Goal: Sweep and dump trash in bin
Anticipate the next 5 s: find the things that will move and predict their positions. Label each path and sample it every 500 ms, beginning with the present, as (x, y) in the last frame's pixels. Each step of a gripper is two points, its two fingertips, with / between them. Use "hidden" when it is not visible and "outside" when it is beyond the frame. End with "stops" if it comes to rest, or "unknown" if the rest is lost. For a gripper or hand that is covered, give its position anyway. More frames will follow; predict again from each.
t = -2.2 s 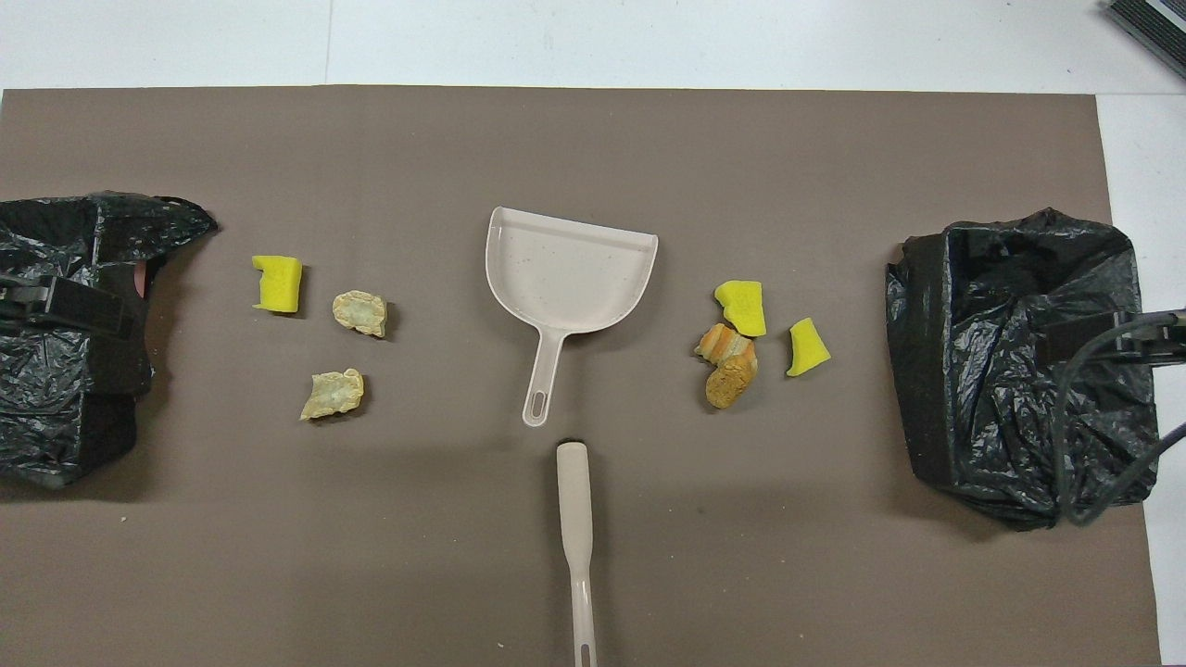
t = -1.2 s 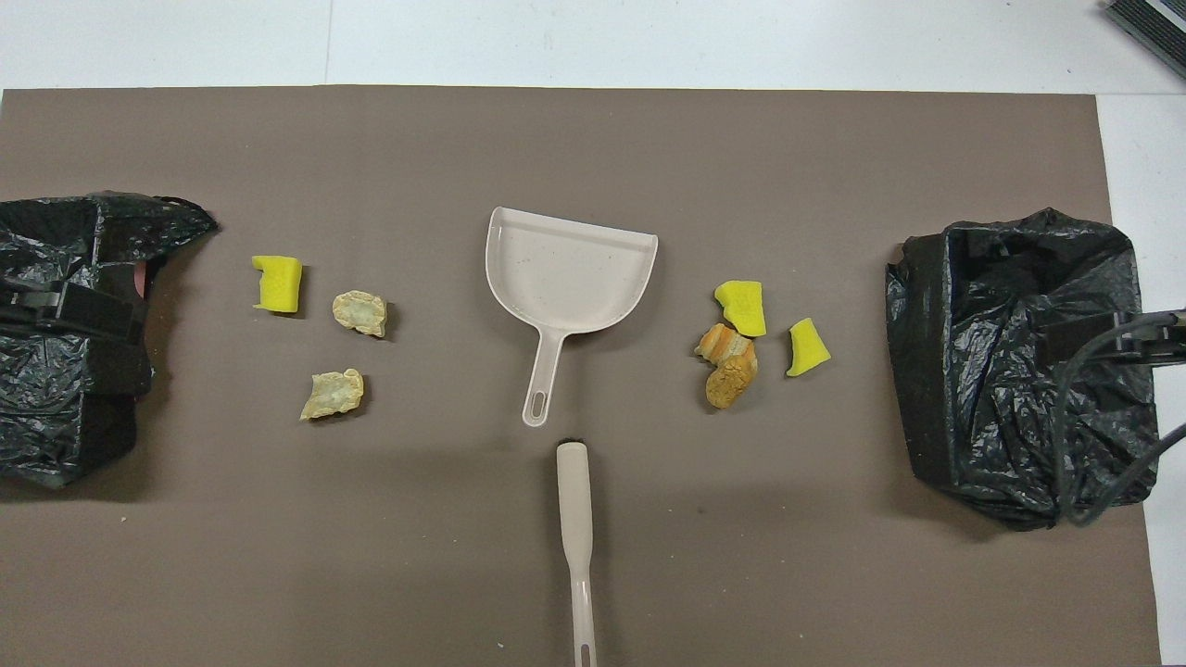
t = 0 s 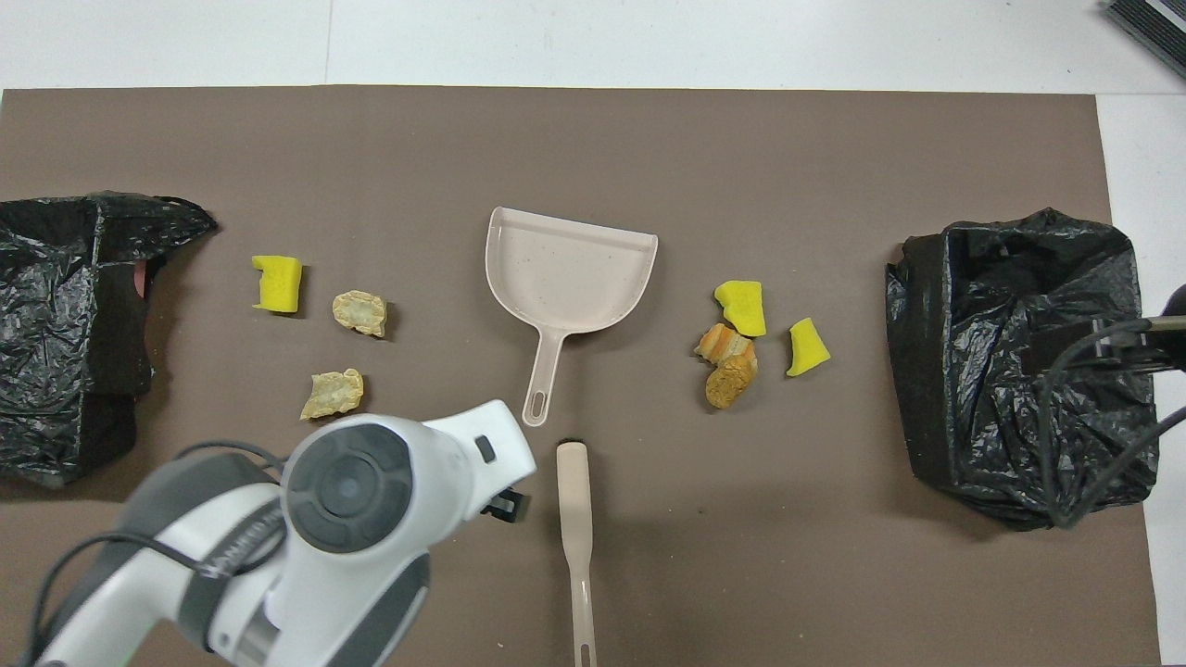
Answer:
beige hand brush: (576, 547) (576, 547) (576, 547) (571, 547) (509, 522) (400, 473) (307, 411) (214, 332) (227, 324) (270, 344) (241, 356)
yellow sponge block: (278, 283) (278, 283) (278, 283) (278, 283) (278, 283) (278, 283) (278, 283) (278, 283) (294, 295) (338, 331) (357, 348)
oval pastry piece: (361, 313) (361, 313) (361, 313) (361, 313) (361, 313) (361, 313) (361, 313) (361, 313) (361, 313) (394, 326) (411, 332)
robot's left gripper: (557, 536)/(486, 514) (620, 610)/(551, 593) (592, 599)/(565, 594) (576, 595)/(556, 591) (502, 564)/(479, 564) (387, 499)/(363, 501) (257, 416)/(234, 417) (205, 365)/(184, 365) (235, 374)/(217, 367) (274, 401)/(259, 389) (220, 397)/(200, 388)
robot's right gripper: (1098, 362)/(999, 364) (1087, 372)/(989, 375) (1086, 373)/(989, 376) (1086, 373)/(989, 376) (1054, 372)/(956, 374) (885, 341)/(795, 329) (663, 340)/(593, 306) (522, 359)/(461, 321) (515, 375)/(456, 341) (500, 377)/(477, 366) (581, 400)/(555, 403)

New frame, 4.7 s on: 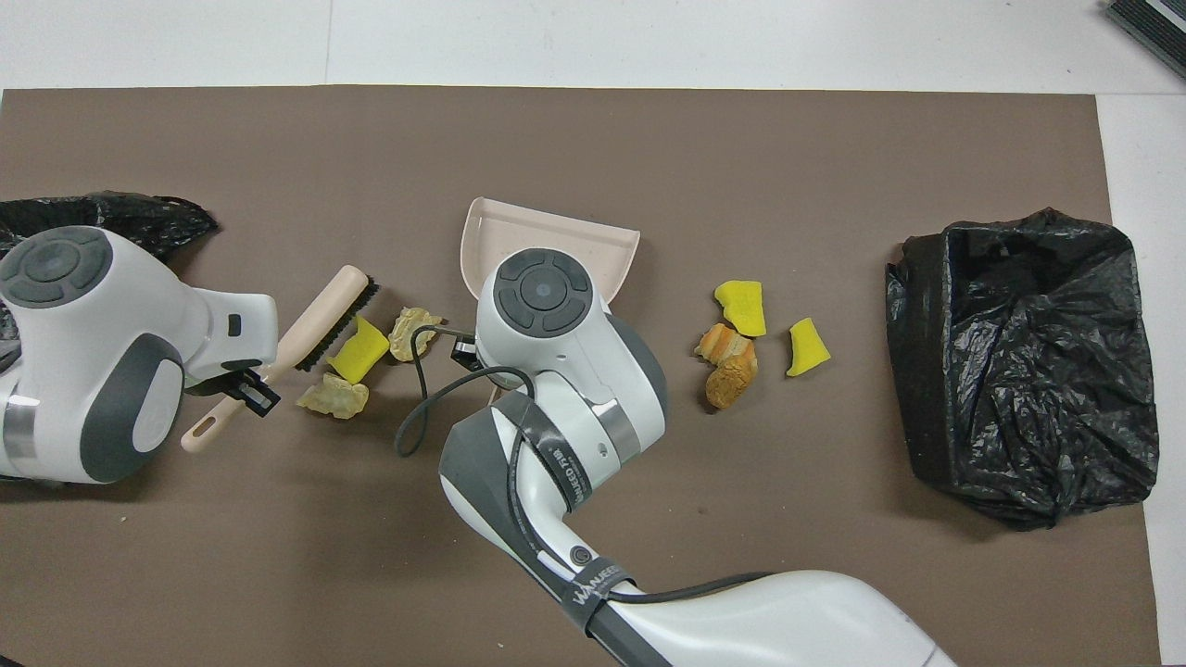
beige dustpan: (545, 278) (567, 305) (558, 364) (548, 406) (538, 422) stops
beige hand brush: (287, 354) (214, 358) (210, 379) (285, 384) (348, 394) (414, 418) (420, 437) (365, 468) (398, 497) (445, 475) (367, 409)
yellow sponge block: (358, 348) (356, 348) (356, 348) (360, 354) (401, 372) (465, 430) (499, 474) (500, 476) (504, 476) (506, 461) (504, 446)
oval pastry piece: (413, 333) (410, 332) (410, 332) (410, 332) (430, 334) (499, 384) (550, 435) (552, 441) (554, 441) (560, 439) (563, 437)
pointed pastry piece: (334, 395) (334, 395) (334, 395) (345, 400) (373, 421) hidden (406, 446) (406, 446) (458, 432) (519, 411) (528, 404)
robot's left gripper: (264, 396)/(249, 384) (206, 405)/(184, 400) (231, 433)/(209, 434) (297, 427)/(277, 424) (357, 439)/(339, 433) (429, 480)/(413, 471) (425, 480)/(405, 475) (358, 513)/(336, 517) (402, 532)/(381, 534) (489, 540)/(470, 539) (380, 455)/(359, 457)
robot's right gripper: (518, 381)/(494, 375) (635, 412)/(610, 424) (673, 438)/(662, 462) (661, 436)/(656, 460) (643, 448)/(636, 471) stops

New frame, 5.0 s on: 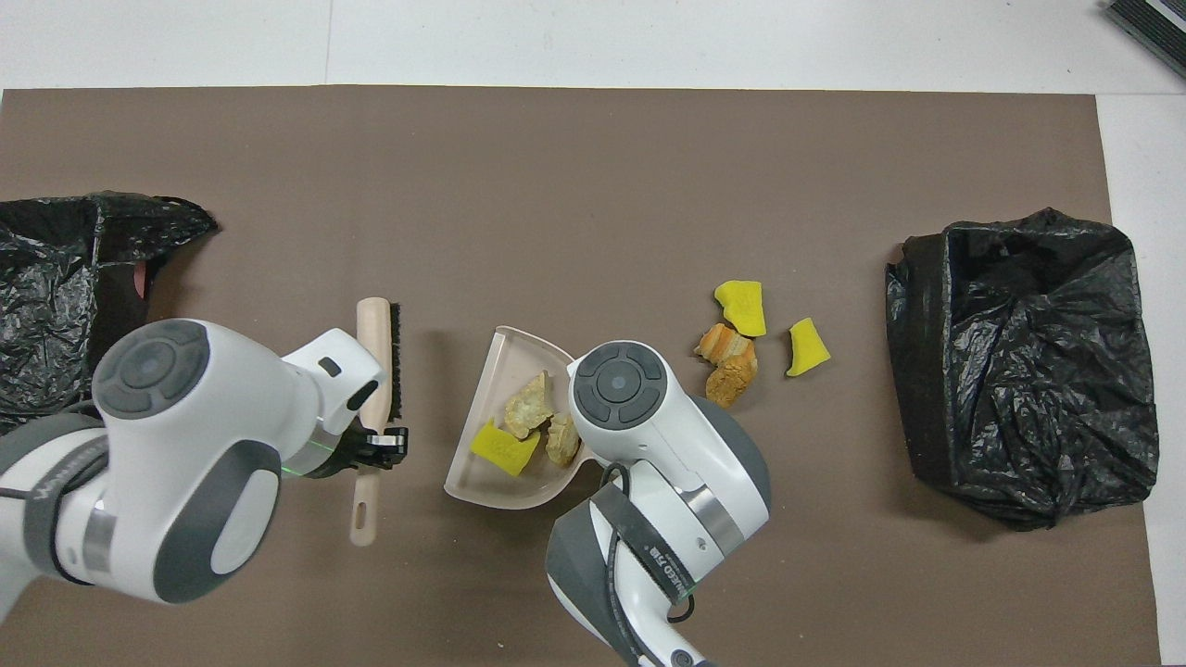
beige dustpan: (534, 424) (534, 424) (588, 367) (778, 302) (987, 302) (1130, 328) (1150, 360) (1155, 362) (1101, 307) (897, 251) (706, 228)
beige hand brush: (373, 411) (283, 376) (271, 378) (350, 429) (467, 500) (500, 533) stops
yellow sponge block: (504, 446) (504, 446) (553, 391) (734, 331) (938, 334) (1079, 365) (1042, 423) (1002, 446) (1003, 446) hidden (1003, 446)
oval pastry piece: (563, 437) (563, 437) (619, 388) (807, 332) (1008, 333) (1145, 351) (1070, 375) (1010, 384) (1010, 384) hidden (1010, 384)
pointed pastry piece: (528, 404) (528, 404) (582, 350) (770, 286) (972, 286) (1104, 311) (1029, 356) (971, 374) (971, 374) hidden (971, 374)
robot's left gripper: (387, 458)/(366, 460) (296, 427)/(273, 428) (278, 428)/(255, 428) (353, 473)/(331, 474) (505, 558)/(484, 559) (530, 558)/(481, 563) (455, 443)/(384, 458) (326, 347)/(253, 356) (174, 323)/(82, 323) (143, 322)/(42, 318) (138, 319)/(37, 316)
robot's right gripper: (642, 451)/(635, 474) (642, 451)/(635, 474) (701, 409)/(690, 433) (916, 365)/(904, 391) (1184, 374)/(1174, 399) outside outside outside outside (991, 360)/(964, 375) (720, 353)/(693, 355)

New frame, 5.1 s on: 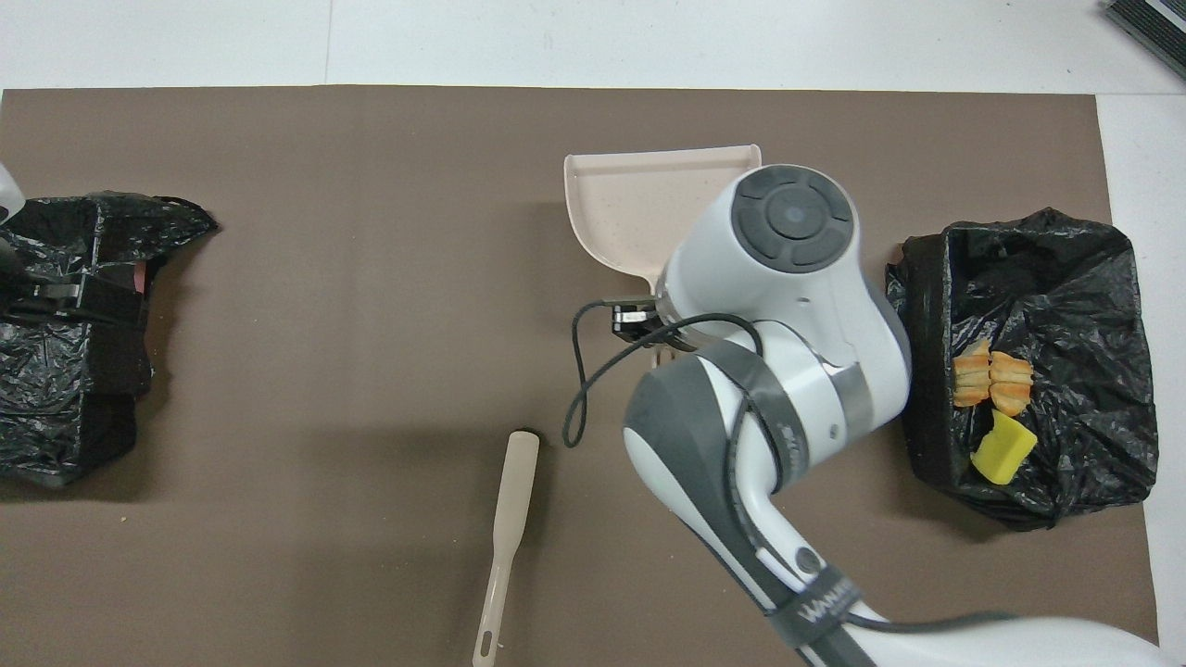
beige dustpan: (663, 224) (590, 213) (527, 240) stops
beige hand brush: (506, 539) (506, 539) (506, 539) (506, 539) (506, 539) (506, 539) (508, 540) (512, 542) (518, 544) (564, 532) (705, 441)
robot's left gripper: (135, 319)/(33, 316) (135, 319)/(34, 316) (135, 319)/(34, 316) (135, 319)/(34, 316) (135, 319)/(34, 316) (135, 319)/(34, 316) (161, 319)/(60, 311) (219, 306)/(123, 293) (386, 293)/(303, 274) (519, 302)/(447, 290) (544, 327)/(476, 319)
robot's right gripper: (675, 340)/(648, 340) (527, 335)/(503, 331) (516, 347)/(493, 344) (521, 340)/(480, 337) (558, 351)/(484, 348) (528, 520)/(451, 518) (556, 602)/(486, 598) (540, 603)/(493, 601) (540, 601)/(520, 599) (696, 527)/(674, 526) (751, 478)/(730, 478)

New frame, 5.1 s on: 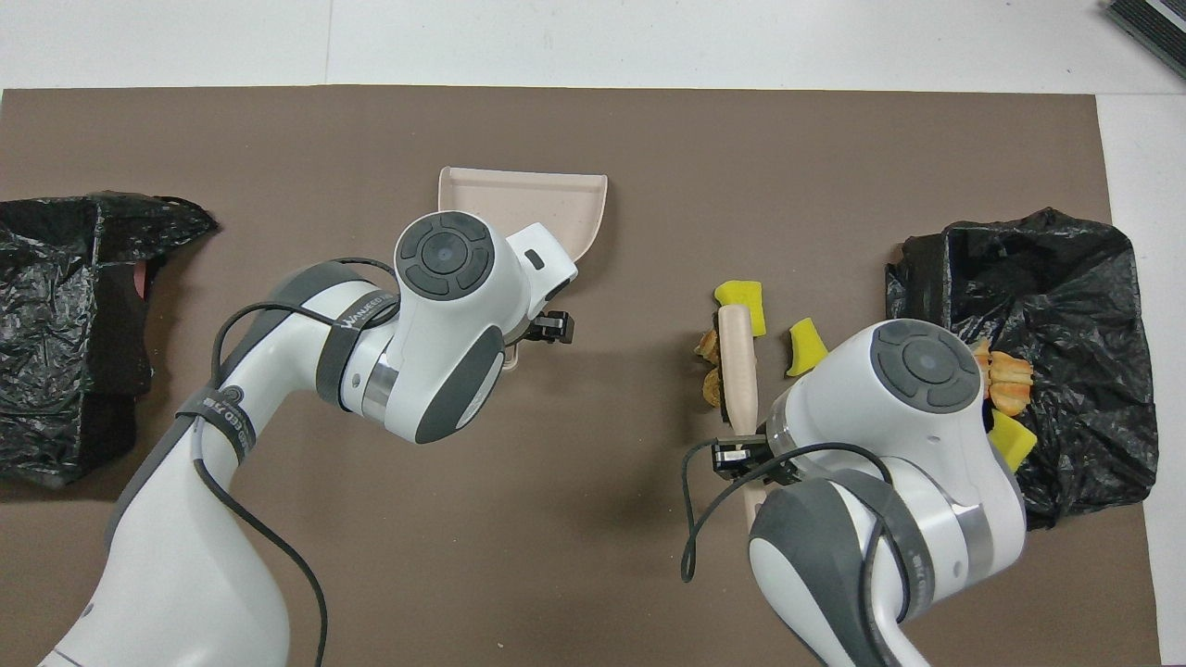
beige dustpan: (521, 237) (521, 237) (515, 239) (473, 260) (490, 293) (520, 334) (553, 370) (564, 374) stops
beige hand brush: (743, 415) (743, 415) (746, 414) (776, 402) (844, 383) (825, 372) (694, 396) (679, 397) (776, 409) (825, 447) (777, 454)
notched yellow sponge piece: (741, 306) (741, 306) (741, 306) (741, 306) (741, 306) (721, 306) (646, 308) (597, 315) (583, 321) stops
small yellow sponge wedge: (808, 346) (808, 346) (808, 346) (808, 346) (808, 346) (778, 350) (666, 368) (608, 379) (600, 383) stops
striped croissant piece: (725, 350) (725, 350) (725, 350) (725, 350) (725, 350) (705, 352) (629, 359) (569, 361) (558, 365) stops
brown nugget: (725, 382) (725, 382) (725, 382) (731, 386) (785, 403) (797, 396) hidden hidden hidden (788, 421) (741, 439)
robot's left gripper: (547, 333)/(481, 325) (540, 342)/(502, 337) (477, 330)/(452, 322) (384, 329)/(364, 312) (374, 336)/(365, 312) (425, 360)/(424, 335) (437, 390)/(435, 364) (449, 399)/(447, 375) stops
robot's right gripper: (756, 475)/(735, 476) (757, 475)/(736, 475) (766, 470)/(745, 471) (796, 459)/(775, 461) (875, 429)/(853, 432) (834, 426)/(814, 430) (692, 453)/(673, 456) (666, 454)/(645, 456) (845, 471)/(823, 473) (857, 507)/(836, 510) (778, 508)/(758, 510)

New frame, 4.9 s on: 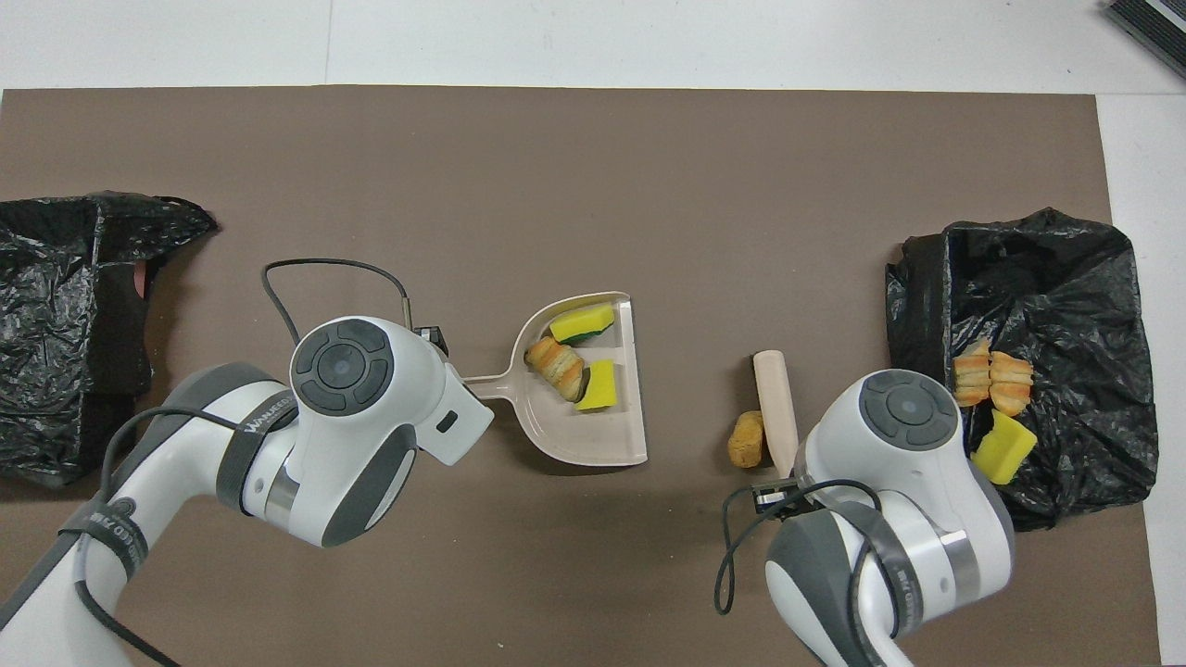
beige dustpan: (569, 380) (569, 380) (568, 380) (565, 382) (568, 388) (571, 397) (523, 371) (468, 349) (461, 356) (471, 360) (478, 363)
beige hand brush: (784, 456) (751, 447) (718, 425) (775, 477) (721, 470) (643, 457) (634, 485) (624, 527) (622, 508) (706, 410) (762, 346)
notched yellow sponge piece: (580, 322) (580, 322) (580, 322) (578, 322) (584, 331) (594, 344) (552, 329) (501, 315) (494, 321) (504, 326) (510, 330)
small yellow sponge wedge: (599, 385) (599, 385) (598, 386) (595, 387) (583, 400) (565, 420) (513, 401) (459, 381) (452, 390) (467, 403) (476, 411)
striped croissant piece: (556, 367) (556, 367) (555, 367) (552, 367) (552, 375) (552, 387) (502, 364) (447, 342) (439, 348) (450, 351) (458, 354)
brown nugget: (747, 439) (719, 441) (699, 441) (700, 441) (661, 446) (603, 453) (556, 428) (575, 382) (642, 358) (669, 358) (688, 358)
robot's left gripper: (446, 402)/(444, 377) (446, 402)/(444, 377) (445, 402)/(444, 377) (441, 404)/(440, 379) (445, 408)/(446, 383) (434, 403)/(434, 379) (384, 376)/(383, 351) (327, 358)/(328, 332) (334, 369)/(335, 344) (347, 374)/(349, 341) (367, 384)/(370, 346)
robot's right gripper: (797, 511)/(777, 513) (715, 473)/(696, 473) (747, 483)/(726, 483) (767, 551)/(746, 549) (640, 529)/(621, 525) (625, 524)/(604, 521) (687, 561)/(663, 561) (621, 610)/(599, 611) (626, 601)/(605, 602) (727, 478)/(706, 480) (777, 410)/(758, 415)

